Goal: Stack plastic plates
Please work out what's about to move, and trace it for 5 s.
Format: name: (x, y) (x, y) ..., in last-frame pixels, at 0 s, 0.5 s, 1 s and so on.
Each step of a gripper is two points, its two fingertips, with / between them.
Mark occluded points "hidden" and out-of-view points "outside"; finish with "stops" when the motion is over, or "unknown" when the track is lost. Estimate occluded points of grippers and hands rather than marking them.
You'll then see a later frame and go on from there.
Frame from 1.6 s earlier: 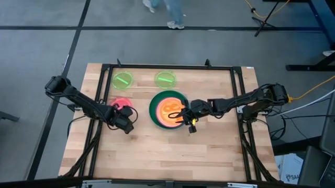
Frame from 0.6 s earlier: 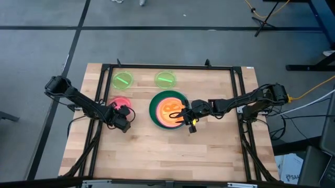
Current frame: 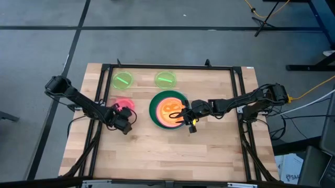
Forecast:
translucent pink plate: (124, 107) (136, 107) (150, 107) (166, 108) (172, 110) stops
robot's left gripper: (128, 118)/(128, 118) (137, 118)/(137, 118) (150, 118)/(150, 118) (160, 118)/(160, 118) (168, 119)/(168, 119) (169, 119)/(169, 119) (169, 120)/(169, 120) (167, 119)/(168, 120) (162, 112)/(162, 116) (141, 96)/(143, 99) (133, 87)/(137, 90)
robot's right gripper: (176, 122)/(175, 118) (176, 122)/(175, 118) (176, 122)/(175, 118) (179, 120)/(178, 116) (191, 115)/(191, 111) stops

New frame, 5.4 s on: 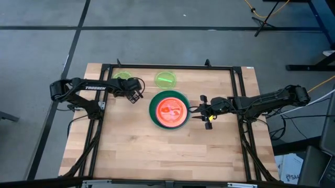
translucent green plate: (122, 80) (122, 80) (122, 80) (122, 81) (122, 81) (126, 82) (135, 84) (149, 90) (162, 99) (169, 105) (170, 108)
robot's left gripper: (128, 89)/(131, 92) (126, 87)/(130, 90) (125, 87)/(128, 89) (126, 87)/(128, 88) (128, 89)/(128, 89) (132, 90)/(132, 90) (137, 89)/(137, 89) (149, 96)/(149, 96) (157, 104)/(157, 104) (168, 113)/(168, 113) (168, 115)/(168, 116)

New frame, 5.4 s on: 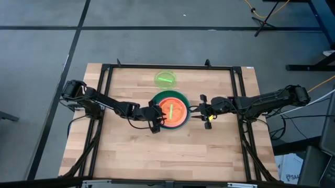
translucent green plate: (165, 80) (165, 80) (165, 80) (165, 80) (165, 80) (165, 80) (165, 81) (167, 80) (171, 79) (173, 84) (173, 99)
robot's left gripper: (166, 115)/(167, 118) (163, 121)/(164, 124) (159, 122)/(160, 125) stops
robot's right gripper: (191, 117)/(191, 113) (190, 103)/(191, 99) (188, 85)/(190, 82) (181, 79)/(182, 76) (175, 76)/(178, 73) (174, 78)/(176, 76) (175, 78)/(176, 78) (174, 76)/(174, 76) (176, 67)/(176, 67) (179, 74)/(179, 74) (175, 93)/(175, 93)

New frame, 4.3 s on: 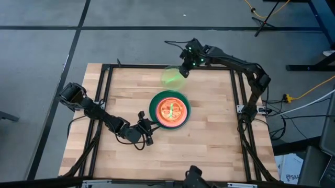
translucent green plate: (173, 78) (173, 93) (173, 108) (172, 109) stops
robot's left gripper: (159, 123)/(160, 126) (159, 123)/(160, 126) (159, 123)/(160, 126) (159, 124)/(160, 127) (162, 118)/(163, 122) (161, 111)/(161, 115) (146, 104)/(146, 107) (138, 103)/(139, 106) (135, 100)/(136, 103) (134, 101)/(135, 104) (133, 102)/(133, 103)
robot's right gripper: (179, 69)/(179, 69) (175, 86)/(175, 86) (176, 96)/(176, 96) (174, 98)/(174, 95) (176, 97)/(176, 92) (192, 99)/(192, 95) (200, 98)/(201, 93) (203, 104)/(203, 100) (209, 102)/(209, 97) (210, 98)/(211, 94) (209, 98)/(210, 96)

